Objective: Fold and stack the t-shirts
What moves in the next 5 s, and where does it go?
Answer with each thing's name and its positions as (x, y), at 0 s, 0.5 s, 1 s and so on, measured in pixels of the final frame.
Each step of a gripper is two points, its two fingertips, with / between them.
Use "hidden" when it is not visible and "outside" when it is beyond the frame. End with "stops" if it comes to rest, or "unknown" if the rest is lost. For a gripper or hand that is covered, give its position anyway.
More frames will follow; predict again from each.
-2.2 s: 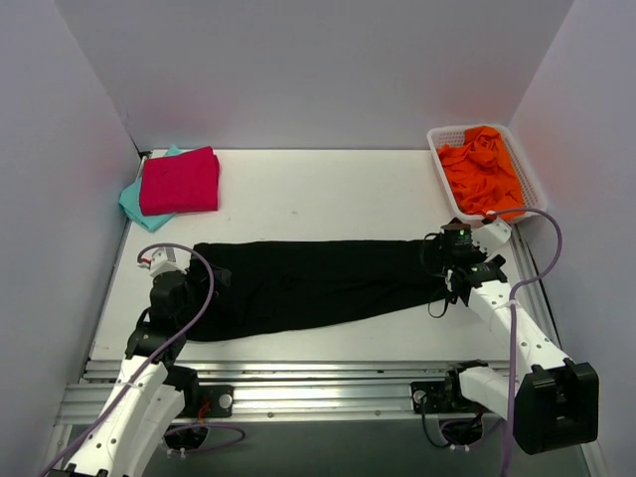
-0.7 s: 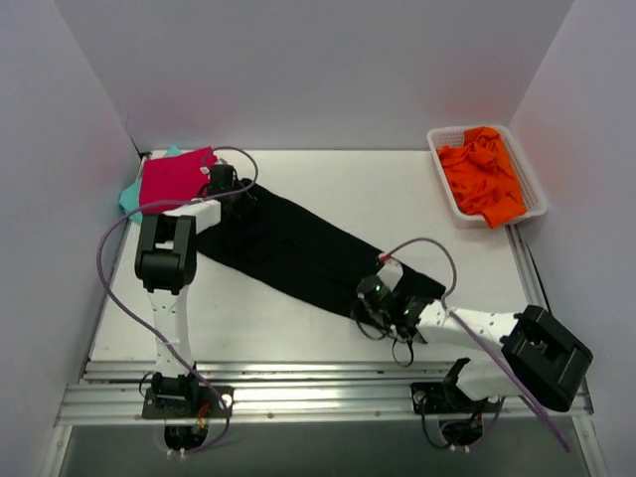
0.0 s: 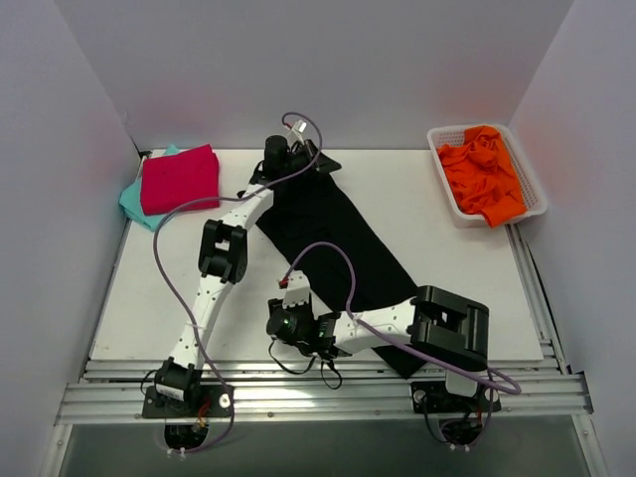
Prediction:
black t-shirt: (343, 259) (343, 259) (343, 259) (343, 259) (345, 259) (329, 263) (315, 267) (325, 257) (342, 249) stops
left gripper: (334, 161)/(341, 167) (289, 121)/(296, 126) (316, 253)/(319, 280) (335, 274)/(337, 296) (338, 281)/(342, 295) (298, 269)/(309, 293) (260, 258)/(279, 291) (253, 250)/(277, 280) (255, 252)/(278, 284) (272, 266)/(296, 296) (284, 293)/(303, 325)
right gripper: (273, 301)/(290, 309) (295, 269)/(323, 276) (341, 251)/(377, 259) (368, 241)/(413, 260) (368, 235)/(412, 255) (333, 213)/(357, 222) (303, 191)/(310, 190) (339, 165)/(346, 164) (364, 164)/(373, 165) (355, 190)/(397, 214) (318, 291)/(376, 303)

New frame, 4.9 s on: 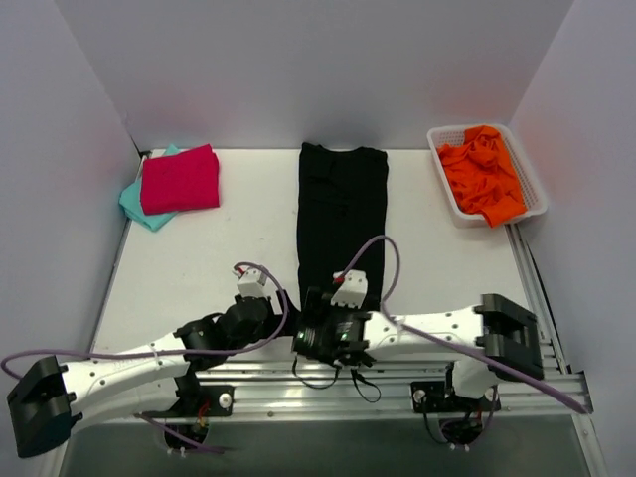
left gripper: (282, 291)/(303, 323) (288, 299)/(304, 330) (299, 310)/(307, 340) (310, 318)/(316, 343) (312, 322)/(317, 346) (307, 330)/(315, 355) (306, 332)/(314, 358) (306, 332)/(313, 358) (312, 335)/(316, 352) (312, 340)/(314, 347) (297, 344)/(299, 350)
right gripper: (311, 289)/(370, 301) (340, 298)/(395, 307) (360, 332)/(398, 335) (357, 322)/(397, 333) (359, 324)/(397, 335) (363, 320)/(399, 335) (365, 315)/(393, 328) (365, 318)/(382, 326) (365, 322)/(375, 326) (369, 326)/(376, 330) (368, 333)/(375, 336)

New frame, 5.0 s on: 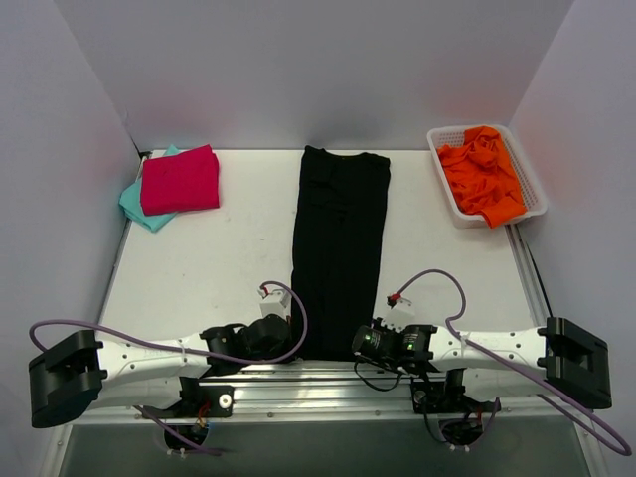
black t-shirt: (338, 252) (339, 247) (339, 225) (338, 219) (339, 217) (339, 217) (339, 217) (339, 217) (339, 217) (340, 217) (337, 240)
left gripper: (296, 345)/(298, 351) (299, 328)/(301, 334) (298, 263)/(300, 269) (303, 216)/(305, 222) (303, 206)/(309, 218) (291, 217)/(305, 243) (282, 228)/(301, 262) (284, 230)/(301, 265) (281, 231)/(299, 265) (291, 262)/(295, 270) (292, 275)/(294, 281)
right gripper: (368, 334)/(375, 337) (371, 326)/(378, 329) (359, 260)/(366, 263) (347, 209)/(354, 211) (358, 201)/(368, 202) (368, 226)/(386, 226) (373, 245)/(394, 242) (362, 253)/(376, 248) (363, 252)/(371, 250) (363, 252)/(371, 250) (365, 275)/(373, 274)

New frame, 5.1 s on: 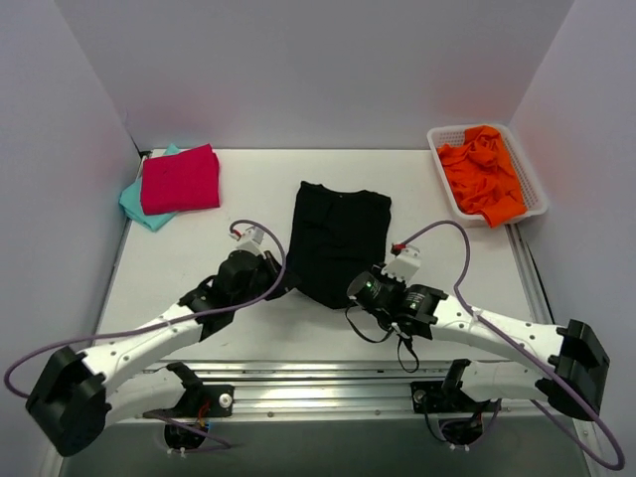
black t-shirt: (337, 245) (331, 242) (332, 239) (335, 231) (335, 231) (335, 231) (334, 230) (307, 215) (241, 174) (187, 183) (187, 183)
left gripper: (292, 277)/(294, 283) (286, 253)/(288, 259) (287, 215)/(293, 225) (278, 146)/(301, 176) (279, 177)/(297, 209) (290, 183)/(306, 216) (296, 205)/(298, 212) (272, 189)/(274, 196) (209, 136)/(217, 148) (131, 120)/(161, 154) (165, 163)/(190, 193)
right gripper: (366, 280)/(374, 280) (372, 254)/(379, 255) (371, 215)/(382, 217) (379, 153)/(412, 163) (395, 147)/(440, 178) (405, 151)/(452, 190) (409, 159)/(455, 198) (417, 163)/(460, 205) (427, 161)/(467, 204) (410, 168)/(450, 206) (361, 174)/(411, 195)

